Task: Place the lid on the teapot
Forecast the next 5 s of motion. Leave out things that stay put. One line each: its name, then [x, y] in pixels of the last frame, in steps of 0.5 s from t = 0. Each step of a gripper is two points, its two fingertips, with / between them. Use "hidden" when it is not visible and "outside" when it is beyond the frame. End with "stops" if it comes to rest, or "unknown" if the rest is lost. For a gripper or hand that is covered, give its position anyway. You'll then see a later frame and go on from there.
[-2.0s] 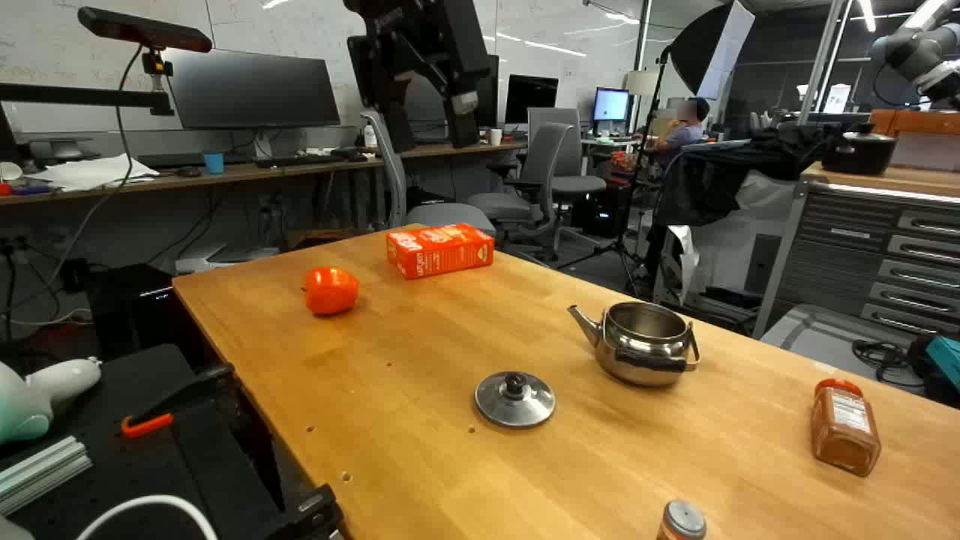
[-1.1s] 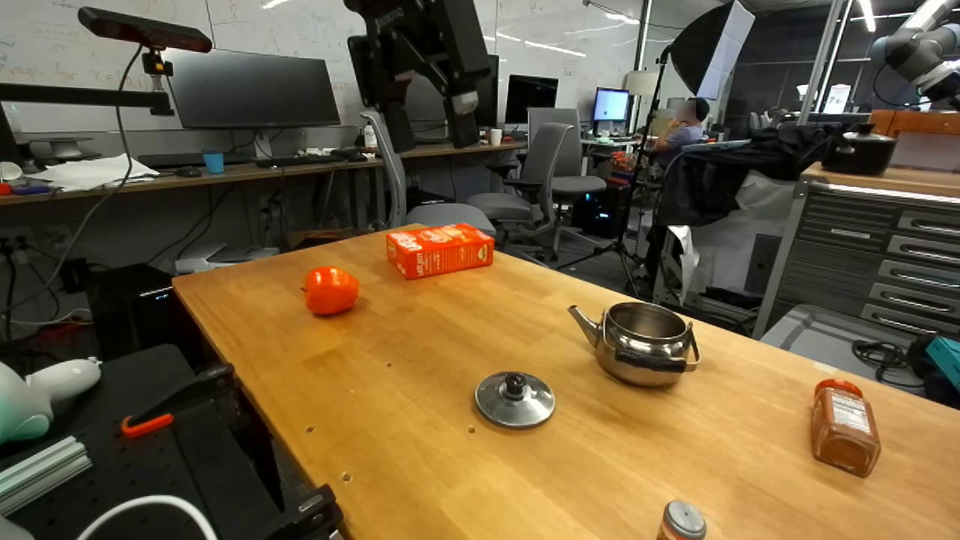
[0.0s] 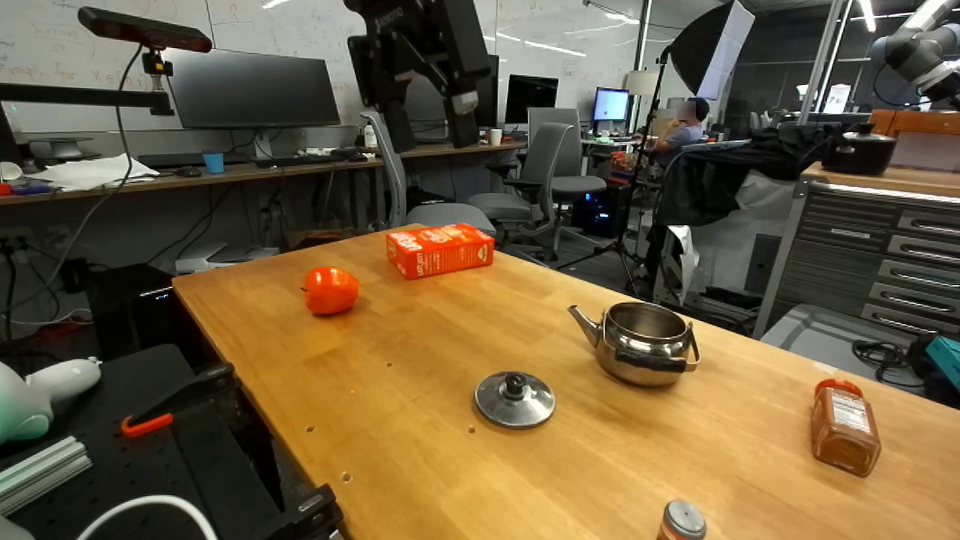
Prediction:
gripper: [467, 145]/[409, 151] [467, 145]/[409, 151] [468, 165]/[416, 166] [490, 201]/[438, 194] [513, 241]/[462, 227] [520, 286]/[475, 261] [532, 312]/[488, 284] [535, 337]/[495, 305] [540, 362]/[502, 327] [541, 391]/[501, 353] [536, 402]/[495, 365]

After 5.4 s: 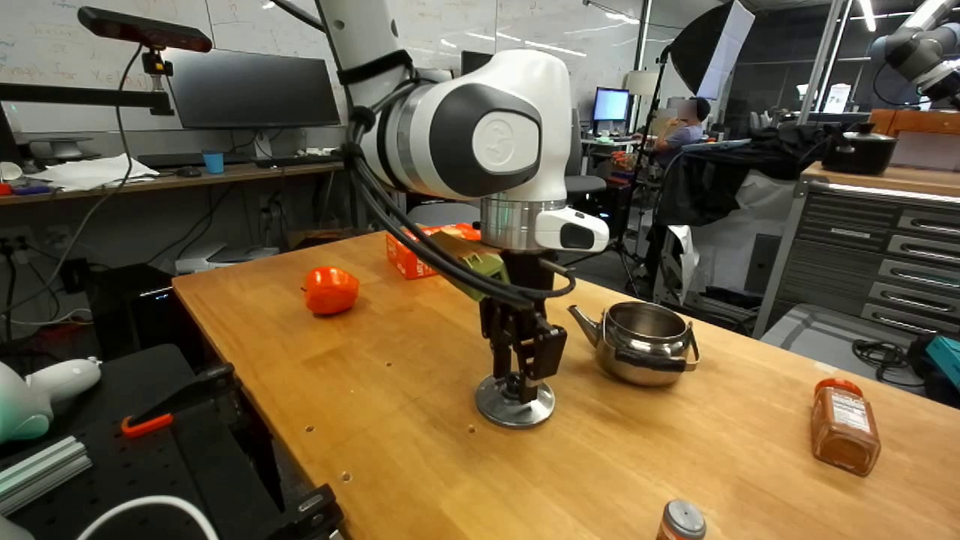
round metal lid with black knob: [514, 397] [523, 376] [534, 352] [554, 312] [577, 273] [600, 259] [621, 265] [636, 284] [645, 302] [642, 312] [644, 311]
gripper: [527, 400]/[501, 377] [523, 384]/[511, 373] [538, 349]/[525, 339] [559, 307]/[545, 299] [585, 266]/[571, 259] [606, 252]/[593, 246] [628, 259]/[616, 252] [641, 279]/[630, 273] [652, 298]/[641, 291] [650, 308]/[639, 301] [651, 307]/[642, 299]

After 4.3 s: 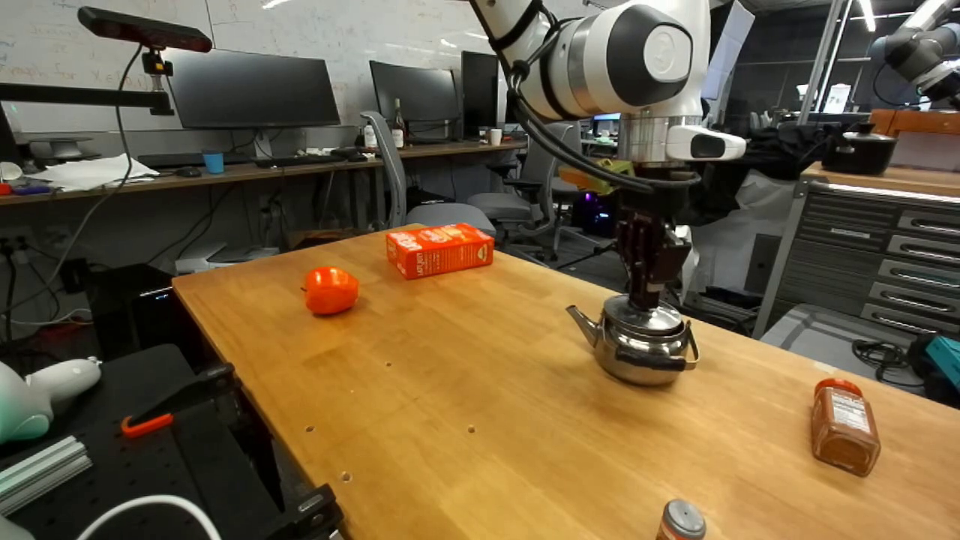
gripper: [649, 308]/[639, 301] [650, 307]/[640, 300] [653, 307]/[644, 299] [653, 307]/[643, 299] [652, 308]/[643, 300] [649, 318]/[639, 310] [648, 324]/[634, 313] [649, 329]/[614, 301] [642, 284]/[600, 259] [620, 228]/[568, 211] [569, 227]/[512, 212]

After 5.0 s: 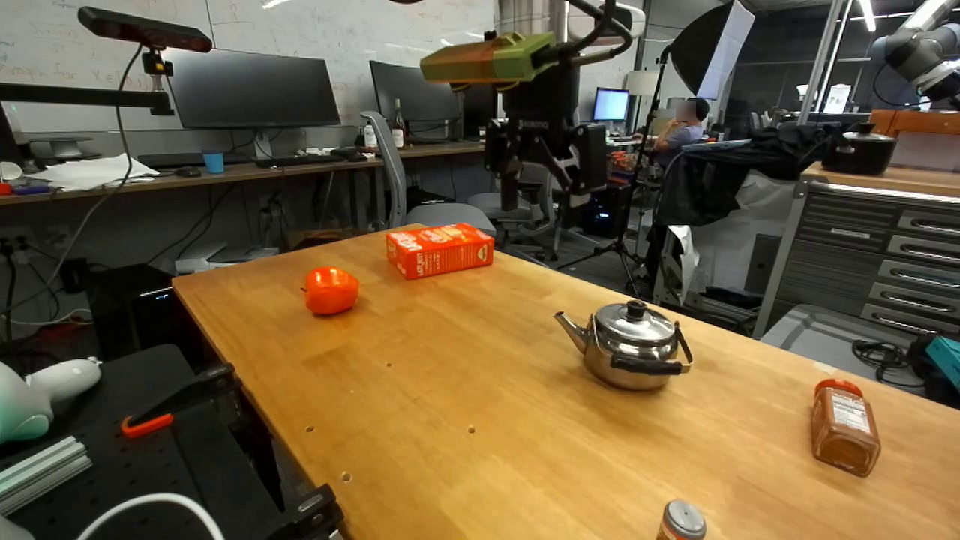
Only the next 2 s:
gripper: [569, 227]/[512, 212] [538, 207]/[479, 192] [511, 193]/[451, 180] [495, 195]/[431, 182] [494, 195]/[431, 182]

